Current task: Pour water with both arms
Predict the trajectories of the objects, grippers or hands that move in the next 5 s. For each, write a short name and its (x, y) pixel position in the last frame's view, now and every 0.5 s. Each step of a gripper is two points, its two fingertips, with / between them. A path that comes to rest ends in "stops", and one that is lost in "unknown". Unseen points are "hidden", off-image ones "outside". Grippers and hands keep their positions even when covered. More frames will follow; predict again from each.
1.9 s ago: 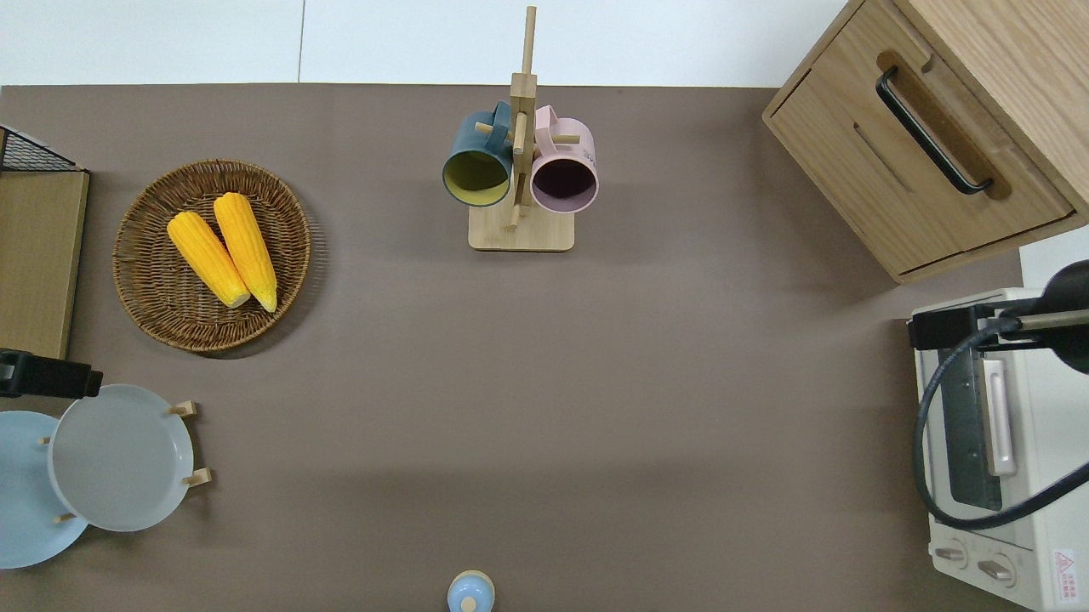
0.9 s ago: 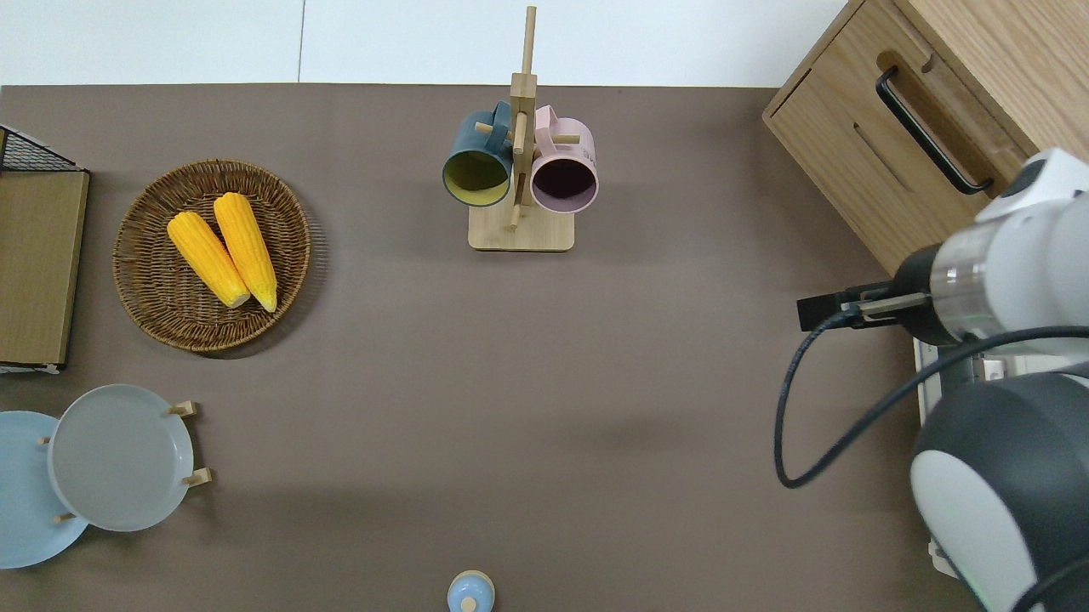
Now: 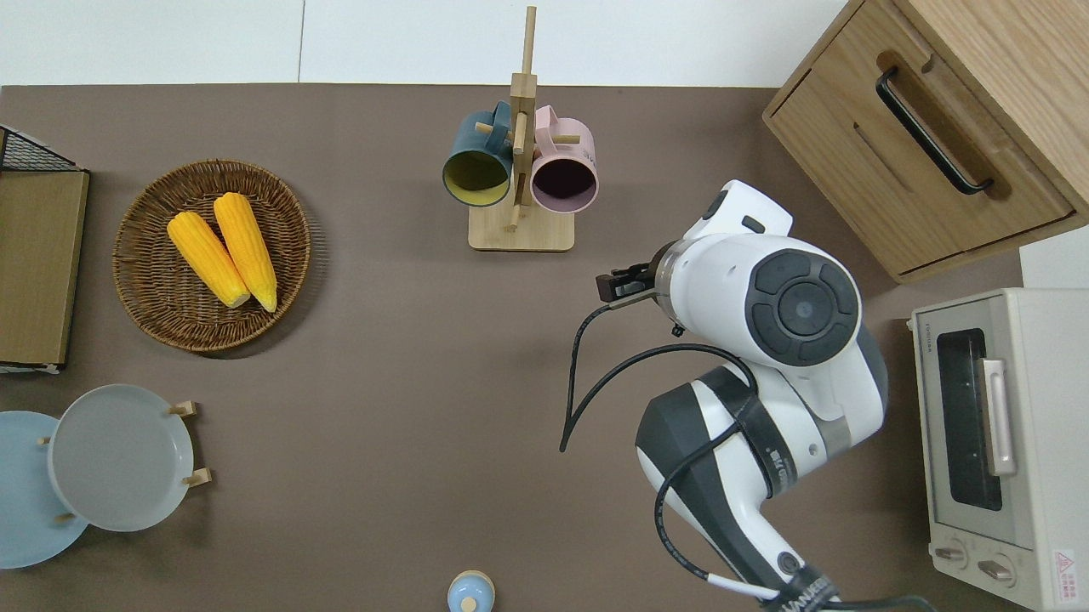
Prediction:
pink mug: (563, 167) (563, 167) (563, 167) (565, 165) (569, 163) (573, 158) (591, 148) (616, 134) (651, 129) (675, 131) (717, 181)
right gripper: (664, 272)/(701, 275) (597, 210)/(631, 214) (575, 180)/(607, 184) (579, 175)/(602, 176) (589, 171)/(601, 169) (594, 167)/(606, 165) (612, 156)/(624, 154) (640, 142)/(651, 139) (677, 138)/(689, 134) (702, 140)/(714, 136) (744, 185)/(756, 183)

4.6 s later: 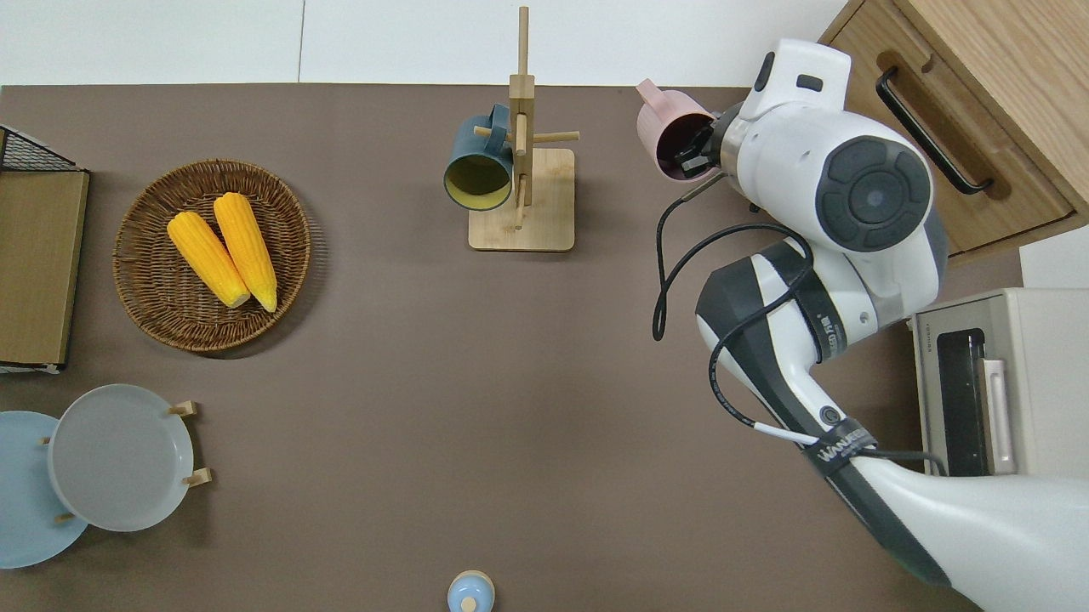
pink mug: (677, 133) (718, 198) (643, 337) (583, 356) (522, 376) (461, 370) (414, 366) stops
clear glass water container: hidden hidden hidden hidden hidden hidden (51, 323) (105, 360) (172, 391) (236, 402) (323, 431)
left gripper: outside outside outside outside outside outside (55, 295)/(25, 342) (111, 333)/(82, 378) (179, 362)/(152, 406) (249, 376)/(215, 415) (345, 412)/(300, 437)
right gripper: (704, 141)/(716, 138) (745, 201)/(757, 200) (664, 338)/(676, 338) (603, 360)/(615, 360) (543, 381)/(555, 382) (480, 377)/(492, 380) (432, 371)/(448, 376) (445, 355)/(475, 364) (542, 325)/(575, 335) (678, 317)/(711, 326) (915, 309)/(949, 315)

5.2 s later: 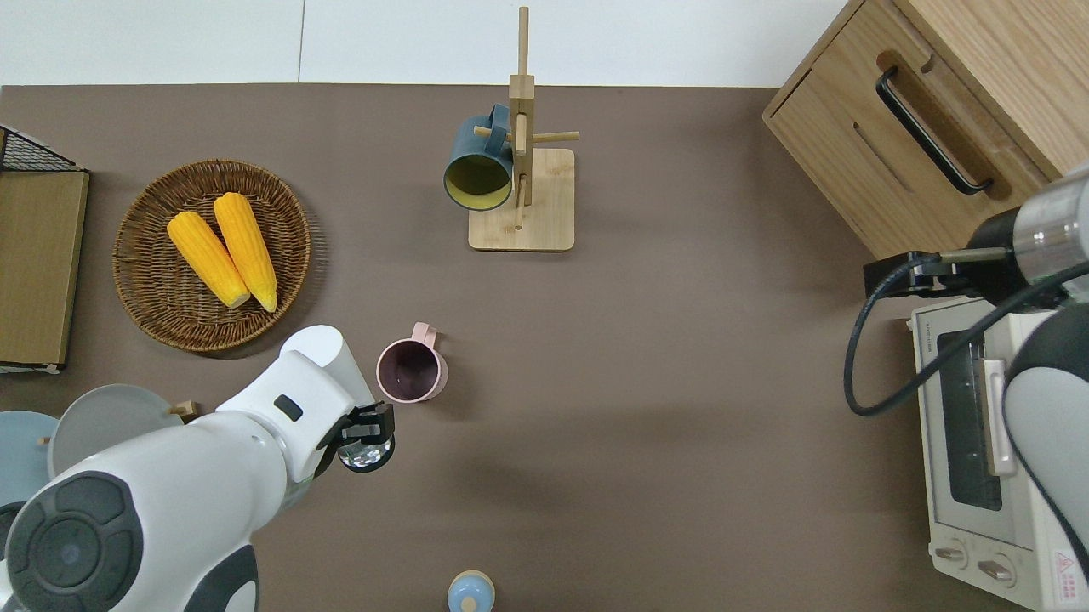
clear glass water container: (362, 445) (370, 452) (387, 460) (400, 469) (397, 469) (394, 461) (398, 473) (402, 484) (395, 490) stops
left gripper: (388, 430)/(339, 449) (396, 441)/(345, 452) (412, 451)/(361, 458) (425, 460)/(374, 462) (423, 458)/(371, 458) (421, 446)/(368, 446) (427, 455)/(372, 455) (433, 464)/(375, 464) (427, 466)/(368, 469) stops

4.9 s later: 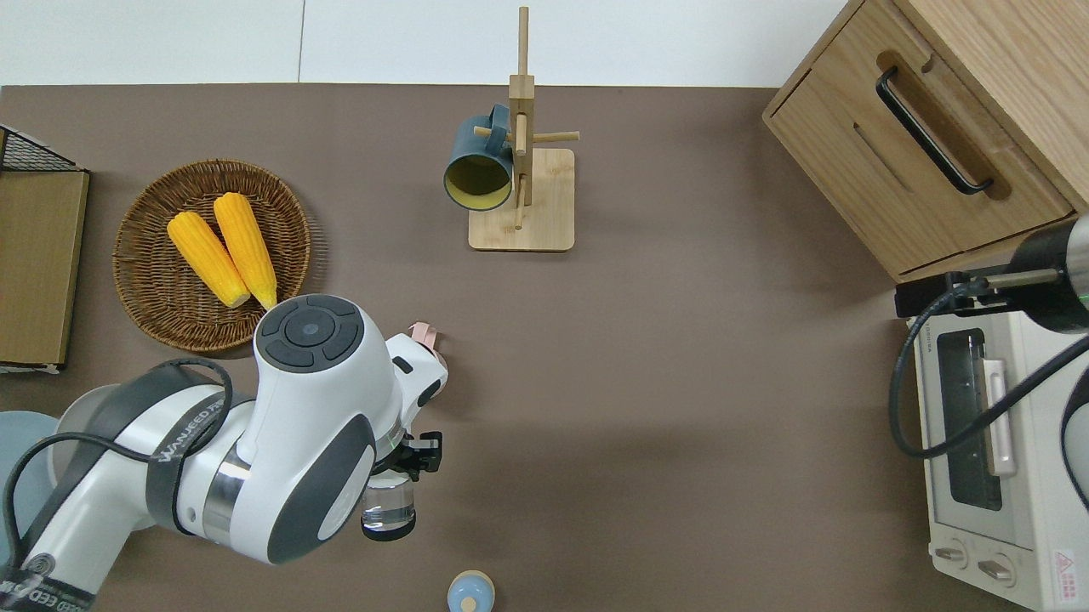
clear glass water container: (388, 493) (390, 491) (398, 479) (403, 486) (381, 469) (346, 438) (208, 345) (142, 305) (24, 262) hidden hidden
left gripper: (420, 468)/(359, 471) (422, 466)/(361, 469) (427, 456)/(369, 461) (427, 467)/(376, 477) (405, 449)/(356, 468) (366, 417)/(321, 442) (220, 316)/(184, 357) (146, 278)/(115, 320) (25, 231)/(0, 279) outside outside

